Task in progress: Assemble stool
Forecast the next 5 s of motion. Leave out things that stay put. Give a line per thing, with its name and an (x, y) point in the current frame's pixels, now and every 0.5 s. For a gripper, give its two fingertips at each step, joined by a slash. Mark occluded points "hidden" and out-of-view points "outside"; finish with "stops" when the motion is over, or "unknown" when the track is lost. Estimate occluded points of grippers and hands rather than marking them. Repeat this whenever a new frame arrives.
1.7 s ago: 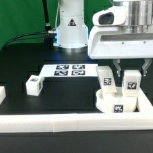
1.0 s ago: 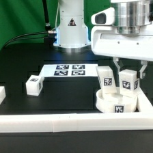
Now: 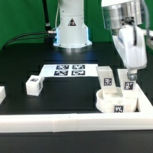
gripper: (130, 74)/(132, 79) (131, 73)/(131, 81) (134, 64)/(140, 71) (128, 65)/(145, 69) (125, 63)/(152, 63) (121, 65)/(150, 61) (122, 65)/(145, 59) (126, 68)/(140, 60) (128, 75)/(137, 65) (125, 81)/(134, 72) (125, 83)/(132, 75)

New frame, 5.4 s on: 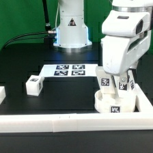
white stool leg: (125, 84) (126, 84) (128, 84) (131, 84) (132, 85) (134, 85) (135, 85) (135, 85) (133, 86) (132, 87) (132, 87)
white stool leg: (106, 81) (105, 81) (106, 81) (107, 81) (107, 81) (107, 80) (107, 79) (108, 78) (109, 78) (109, 80) (109, 80)
gripper: (126, 82)/(131, 76) (124, 81)/(132, 77) (125, 81)/(138, 78) (126, 78)/(140, 79) (127, 78)/(140, 80) (128, 77)/(139, 81) (131, 77)/(137, 82) (134, 77)/(134, 82) (134, 77)/(131, 83) (134, 71)/(131, 82) (116, 51)/(117, 57)

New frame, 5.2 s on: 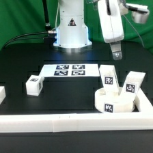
gripper: (117, 51)/(118, 58) (107, 52)/(113, 58) (83, 55)/(98, 57) (68, 56)/(94, 55) (63, 58)/(90, 55) (32, 69)/(57, 67) (32, 69)/(57, 67) (19, 77)/(42, 77) (22, 77)/(45, 76) (22, 75)/(44, 76) (20, 81)/(42, 81)

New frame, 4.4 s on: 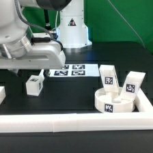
white stool leg: (35, 85) (35, 85) (35, 85) (35, 85) (35, 85) (35, 85) (35, 85) (35, 85) (37, 85) (43, 82) (50, 76)
gripper: (22, 75)/(44, 75) (20, 81)/(42, 81) (23, 79)/(44, 80) (22, 81)/(43, 82) (22, 81)/(43, 82) (23, 80)/(45, 80) (23, 84)/(44, 84) (28, 84)/(38, 84) (30, 82)/(40, 83) (42, 73)/(53, 74) (43, 76)/(54, 77)

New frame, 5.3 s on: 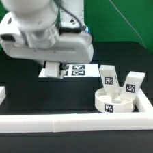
white stool leg: (55, 70) (59, 69) (72, 69) (82, 69) (83, 71) (96, 72) (106, 73) (109, 74) (110, 76) (111, 78) (110, 79)
gripper: (49, 65)/(62, 65) (51, 65)/(64, 66) (64, 65)/(77, 65) (78, 65)/(92, 66) (74, 66)/(88, 66) (91, 66)/(105, 67) (100, 67)/(113, 67) (104, 70)/(117, 70) (105, 71)/(118, 71) (104, 72)/(118, 72) (103, 74)/(116, 74)

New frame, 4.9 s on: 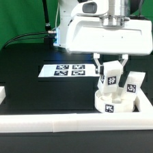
white stool leg: (110, 79) (108, 79) (109, 82) (111, 85) (115, 85) stops
gripper: (104, 73)/(117, 74) (101, 73)/(114, 74) (103, 76)/(116, 76) (104, 80)/(117, 81) (99, 81)/(122, 81) (99, 71)/(126, 72) (99, 65)/(127, 66) (99, 66)/(125, 65) (103, 69)/(124, 67) (110, 69)/(120, 65) (116, 74)/(113, 67)

